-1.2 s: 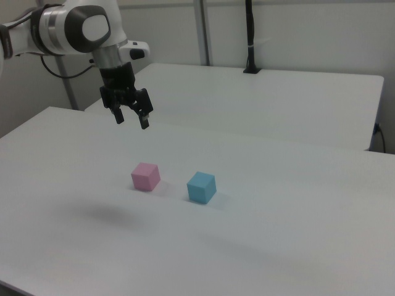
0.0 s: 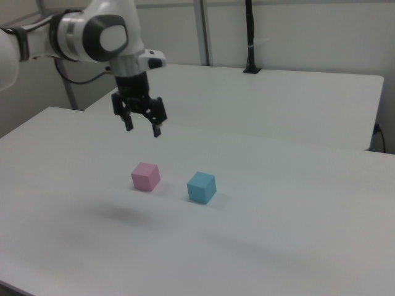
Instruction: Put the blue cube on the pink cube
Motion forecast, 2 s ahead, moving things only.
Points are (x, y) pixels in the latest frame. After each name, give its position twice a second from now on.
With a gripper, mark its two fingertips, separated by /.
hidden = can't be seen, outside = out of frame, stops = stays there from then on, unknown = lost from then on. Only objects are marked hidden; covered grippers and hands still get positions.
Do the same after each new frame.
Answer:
blue cube: (201, 187) (201, 186) (200, 185) (190, 179) (157, 160)
gripper: (158, 135)/(132, 130) (197, 168)/(173, 162) (217, 188)/(194, 183) (204, 175)/(190, 173) (163, 154)/(150, 152)

